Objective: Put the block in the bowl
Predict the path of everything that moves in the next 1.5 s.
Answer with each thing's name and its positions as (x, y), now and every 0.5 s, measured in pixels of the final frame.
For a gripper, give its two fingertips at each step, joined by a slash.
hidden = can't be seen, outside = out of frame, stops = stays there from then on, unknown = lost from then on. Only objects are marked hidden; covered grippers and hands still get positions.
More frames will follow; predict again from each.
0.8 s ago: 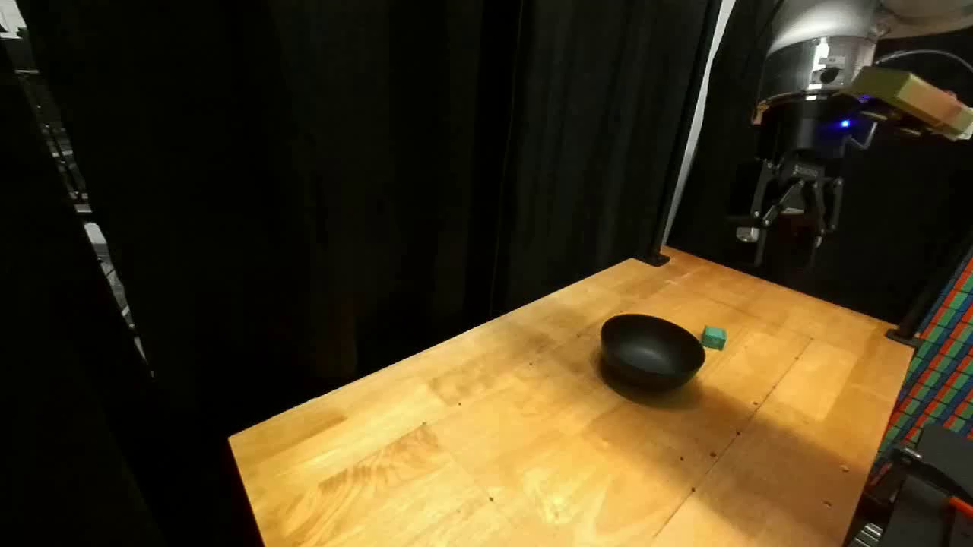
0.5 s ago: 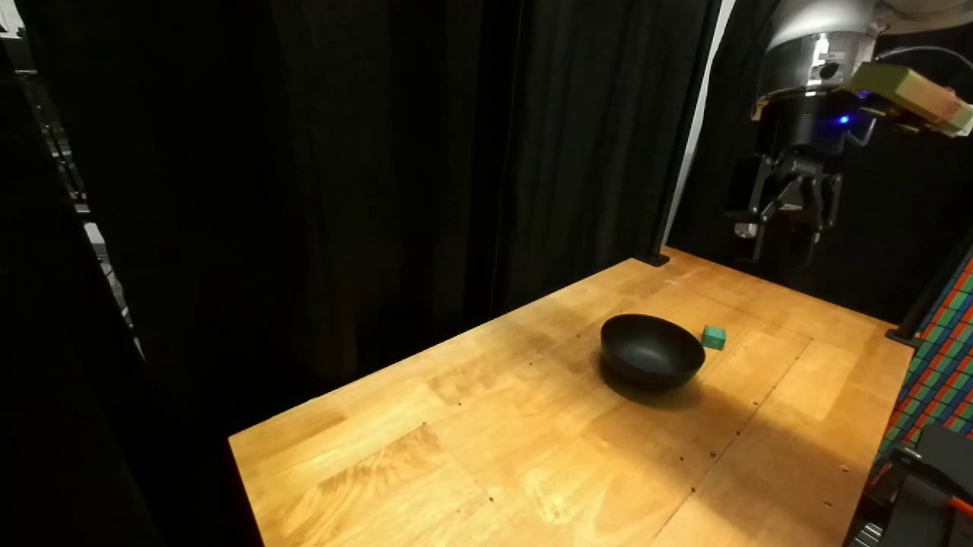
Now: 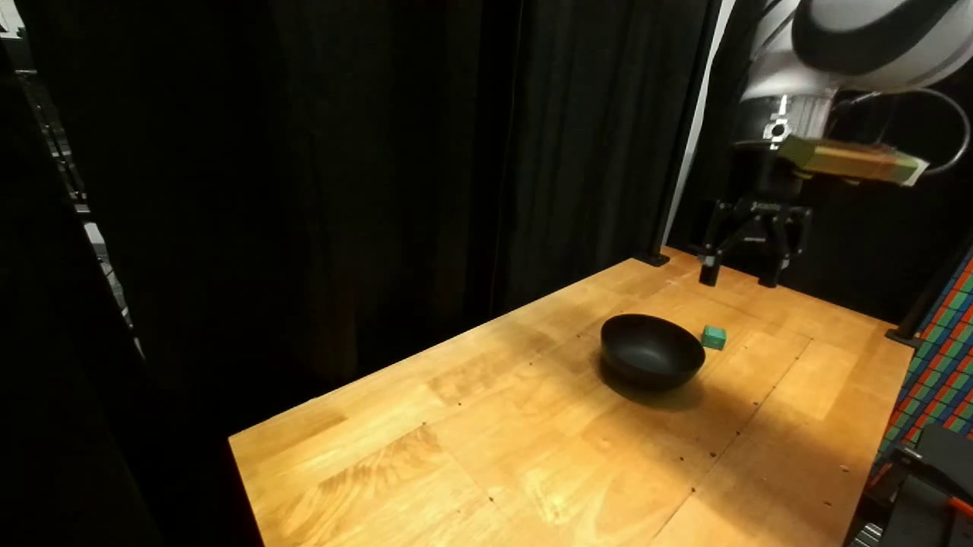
gripper: (766, 286)/(711, 286) (752, 331)/(699, 327) (744, 350)/(696, 340) (724, 346)/(702, 341)

